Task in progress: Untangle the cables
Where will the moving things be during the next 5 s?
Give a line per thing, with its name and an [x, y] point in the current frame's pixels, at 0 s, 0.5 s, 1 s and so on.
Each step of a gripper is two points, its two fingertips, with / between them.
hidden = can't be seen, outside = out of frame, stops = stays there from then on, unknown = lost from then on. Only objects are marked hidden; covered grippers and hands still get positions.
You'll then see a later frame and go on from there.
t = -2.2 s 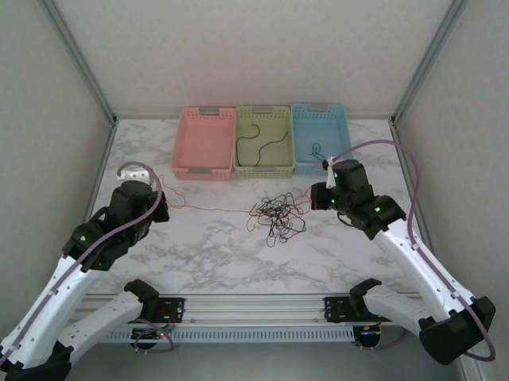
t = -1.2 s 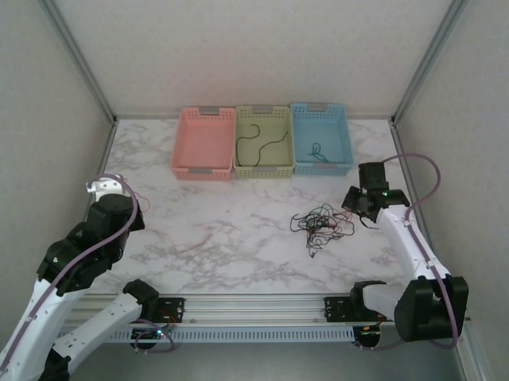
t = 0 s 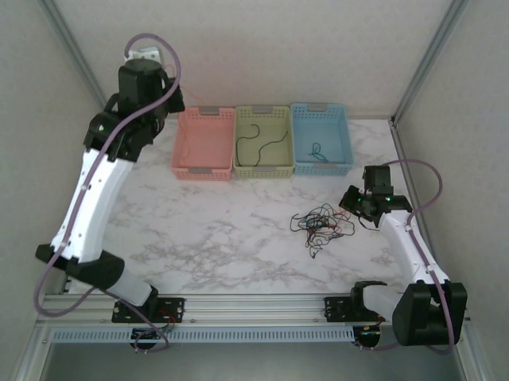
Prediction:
orange-red cable: [184, 119] [195, 129] [205, 146] [212, 151] [213, 146] stops
orange-red cable: [332, 221] [332, 221] [332, 221] [332, 221] [327, 222] [309, 221] [274, 219] [257, 218] [263, 218] stops
short black cable: [328, 226] [328, 226] [328, 226] [328, 226] [326, 226] [311, 227] [271, 227] [247, 225] [251, 225] stops
teal cable: [319, 221] [319, 221] [319, 221] [319, 221] [317, 221] [302, 221] [263, 218] [241, 215] [249, 214] stops
black cable: [315, 221] [315, 221] [315, 221] [315, 221] [313, 222] [300, 222] [262, 220] [240, 216] [247, 217] stops
robot's left gripper: [158, 83]/[159, 83] [168, 76]/[169, 76] [187, 106]/[187, 106] [190, 134]/[203, 131] [176, 136]/[196, 130] [194, 198]/[211, 194] [191, 204]/[206, 200] [194, 213]/[208, 209] [198, 214]/[212, 210] [202, 214]/[216, 211] [202, 211]/[216, 208]
robot's right gripper: [348, 202]/[348, 202] [347, 202]/[347, 202] [347, 203]/[347, 203] [346, 204]/[346, 204] [339, 205]/[339, 205] [305, 205]/[305, 205] [261, 186]/[261, 186] [278, 211]/[279, 211] [285, 211]/[298, 211] [311, 226]/[323, 227] [313, 235]/[325, 236]

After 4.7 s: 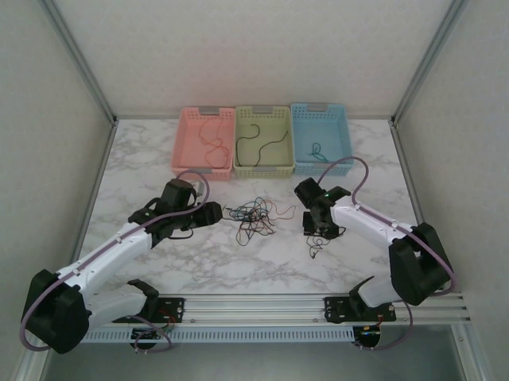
long black cable: [321, 240] [320, 240] [316, 234] [311, 225] [301, 200] [291, 191] [281, 192] [278, 191] [275, 191] [252, 179] [229, 167]
robot's left gripper: [203, 212]/[217, 209] [202, 211]/[216, 208] [201, 211]/[215, 208] [205, 205]/[218, 202] [224, 199]/[238, 200] [247, 192]/[263, 191] [253, 189]/[267, 185] [258, 188]/[263, 186] [243, 170]/[243, 170] [198, 123]/[198, 124] [199, 119]/[200, 119]
robot's right gripper: [312, 232]/[323, 233] [313, 236]/[322, 237] [316, 234]/[317, 234] [318, 209]/[318, 209] [312, 189]/[312, 189] [295, 182]/[295, 182] [288, 180]/[288, 180] [285, 178]/[285, 178] [287, 182]/[287, 182] [264, 187]/[276, 185] [231, 195]/[239, 183]

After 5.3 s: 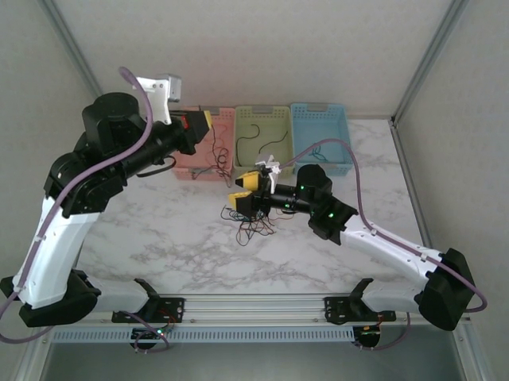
long black cable: [216, 160] [209, 146] [206, 139] [206, 137] [206, 138] [207, 138] [200, 138] [189, 138] [178, 137] [209, 156] [240, 143]
robot's left gripper: [201, 112]/[201, 112] [194, 97]/[194, 97] [186, 92]/[186, 92] [185, 91]/[185, 91] [185, 91]/[185, 91] [185, 91]/[185, 91] [149, 84]/[150, 84] [58, 89]/[59, 89] [18, 103]/[19, 103] [94, 89]/[94, 89] [223, 101]/[224, 101]
robot's right gripper: [229, 197]/[236, 182] [219, 187]/[229, 177] [201, 166]/[212, 159] [198, 163]/[206, 160] [197, 162]/[205, 158] [200, 159]/[200, 159] [224, 183]/[225, 183] [283, 172]/[284, 172] [300, 172]/[301, 172] [293, 166]/[293, 166] [279, 132]/[280, 132]

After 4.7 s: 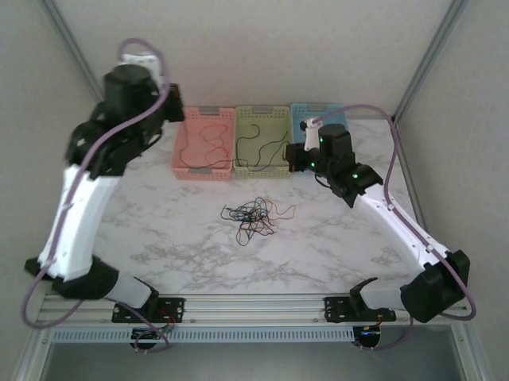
orange-red cable: [266, 217] [266, 217] [266, 217] [266, 217] [266, 217] [266, 217] [266, 216] [266, 215] [266, 211] [266, 206] [267, 204]
long black cable: [225, 160] [250, 132] [256, 137] [257, 150] stops
short black cable: [251, 225] [251, 225] [251, 225] [251, 225] [251, 225] [251, 225] [251, 225] [252, 224] [257, 222] [262, 220] [268, 219]
teal cable: [249, 214] [249, 214] [249, 214] [249, 214] [249, 214] [249, 214] [249, 214] [250, 214] [253, 215] [257, 215] [261, 216]
black cable: [247, 217] [247, 217] [247, 217] [247, 217] [247, 217] [247, 217] [247, 217] [247, 217] [251, 218] [254, 218] [258, 219]
robot's left gripper: [165, 88]/[165, 88] [239, 101]/[239, 101] [257, 120]/[257, 120] [248, 126]/[261, 122] [240, 126]/[253, 123] [197, 176]/[212, 172] [193, 191]/[207, 187] [193, 190]/[207, 187] [206, 176]/[219, 175] [241, 182]/[254, 187] [236, 203]/[249, 207]
robot's right gripper: [286, 148]/[287, 148] [274, 120]/[275, 120] [266, 120]/[267, 120] [269, 121]/[281, 122] [276, 138]/[288, 140] [293, 199]/[305, 201] [289, 211]/[296, 213] [290, 201]/[290, 201] [285, 149]/[285, 149] [279, 152]/[279, 152] [278, 166]/[278, 166]

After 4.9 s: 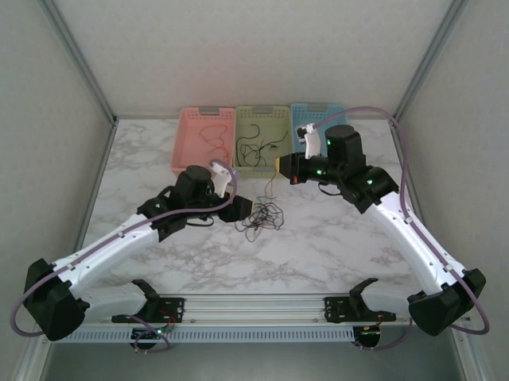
orange-red cable: [266, 202] [275, 209] [284, 215] [289, 219] [289, 220] [289, 220] [290, 216] [288, 208] [286, 207] [281, 208] [279, 211]
short black cable: [266, 218] [273, 222] [280, 225] [284, 227] [284, 227] [284, 227] [283, 223] [273, 217] [270, 213] [262, 218] [258, 223]
teal cable: [260, 216] [266, 218] [273, 220] [277, 221] [277, 221] [277, 221] [275, 218] [256, 213] [216, 219] [202, 221] [199, 221]
black cable: [257, 219] [262, 221] [268, 223] [271, 224] [271, 224] [270, 223] [270, 221] [251, 215] [208, 208] [188, 206] [184, 206]
robot's left gripper: [238, 196]/[251, 201] [242, 207]/[256, 211] [259, 199]/[276, 204] [254, 205]/[274, 213] [254, 207]/[275, 215] [261, 209]/[277, 214] [270, 211]/[273, 211] [250, 197]/[251, 197] [182, 184]/[183, 184] [156, 191]/[158, 191] [150, 192]/[152, 192]
robot's right gripper: [276, 163]/[277, 163] [290, 183]/[290, 183] [301, 192]/[301, 192] [304, 194]/[304, 194] [305, 196]/[305, 196] [305, 196]/[305, 196] [305, 196]/[305, 196] [311, 194]/[311, 194] [342, 193]/[342, 193] [349, 194]/[350, 194] [348, 193]/[348, 193]

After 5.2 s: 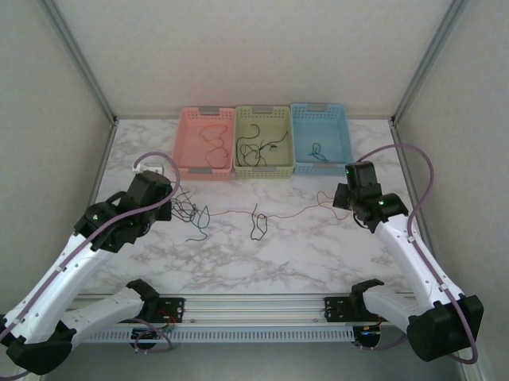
orange-red cable: [280, 212] [272, 222] [269, 229] stops
short black cable: [258, 224] [258, 222] [262, 221] [262, 221] [261, 193] [263, 200] [262, 202] [255, 199] [247, 189] [276, 183] [265, 141]
teal cable: [196, 221] [198, 224] [200, 226] [205, 229] stops
black cable: [182, 206] [185, 213] [192, 219] [198, 229] [201, 223] stops
robot's left gripper: [149, 193]/[151, 193] [167, 199]/[169, 199] [173, 200]/[174, 200] [184, 207]/[197, 207] [186, 190]/[212, 188] [225, 176]/[246, 175] [241, 179]/[255, 178] [235, 172]/[236, 172] [186, 163]/[187, 163] [167, 166]/[194, 162] [159, 171]/[187, 166]
robot's right gripper: [347, 194]/[347, 194] [324, 189]/[337, 192] [268, 209]/[280, 209] [266, 217]/[268, 217] [271, 187]/[272, 187] [272, 191]/[272, 191] [269, 192]/[270, 192] [272, 195]/[272, 195] [276, 203]/[277, 203] [282, 188]/[282, 188] [295, 148]/[296, 148]

